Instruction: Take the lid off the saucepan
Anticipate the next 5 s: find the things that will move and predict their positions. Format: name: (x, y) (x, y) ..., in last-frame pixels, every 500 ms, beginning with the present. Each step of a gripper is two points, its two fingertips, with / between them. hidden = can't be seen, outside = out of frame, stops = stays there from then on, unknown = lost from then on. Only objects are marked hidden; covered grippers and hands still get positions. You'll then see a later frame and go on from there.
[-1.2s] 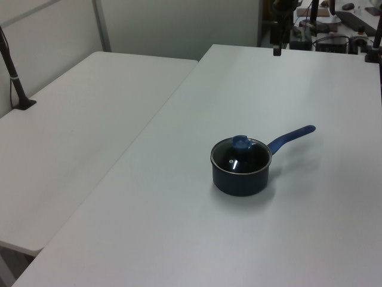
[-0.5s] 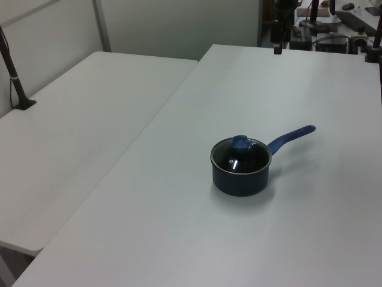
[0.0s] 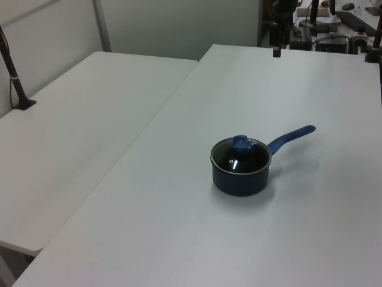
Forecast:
glass lid with blue knob: (241, 155) (241, 155) (241, 155) (241, 155) (241, 155) (239, 156) (240, 151) (246, 129) (249, 106) (246, 107) (245, 120)
gripper: (286, 45)/(277, 57) (275, 62)/(267, 75) (265, 89)/(250, 101) (259, 119)/(239, 133) (248, 137)/(227, 150) (244, 142)/(227, 152) (243, 141)/(229, 150) (250, 114)/(236, 122) (256, 89)/(243, 96) (252, 96)/(239, 102) (250, 108)/(238, 115)

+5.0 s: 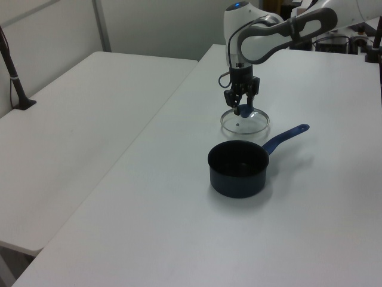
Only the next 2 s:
gripper: (250, 108)/(238, 115) (252, 112)/(240, 119) (253, 110)/(238, 119) (255, 96)/(237, 107) (270, 69)/(255, 82)

